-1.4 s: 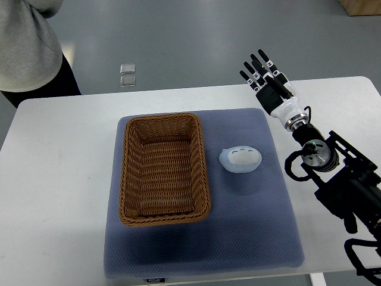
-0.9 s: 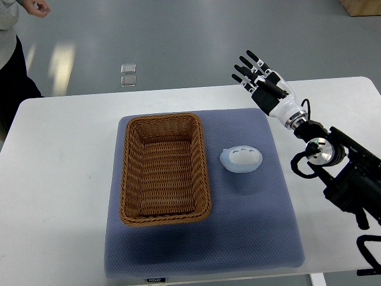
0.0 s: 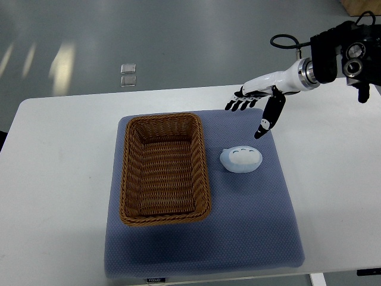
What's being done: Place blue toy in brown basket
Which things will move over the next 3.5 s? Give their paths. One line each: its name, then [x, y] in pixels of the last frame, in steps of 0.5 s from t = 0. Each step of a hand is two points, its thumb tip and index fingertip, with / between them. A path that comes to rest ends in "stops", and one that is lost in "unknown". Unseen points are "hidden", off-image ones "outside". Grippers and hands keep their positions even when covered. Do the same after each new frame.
light blue plush toy: [240, 159] [240, 159] [240, 157] [232, 151] [180, 154] [150, 161] [155, 170] [155, 169]
black and white robot hand: [257, 137]/[226, 108] [245, 161]/[219, 132] [244, 176]/[221, 148] [227, 158]/[219, 138] [175, 160]/[165, 141] [150, 170]/[134, 146] [156, 135]/[136, 101] [151, 66]/[138, 24]

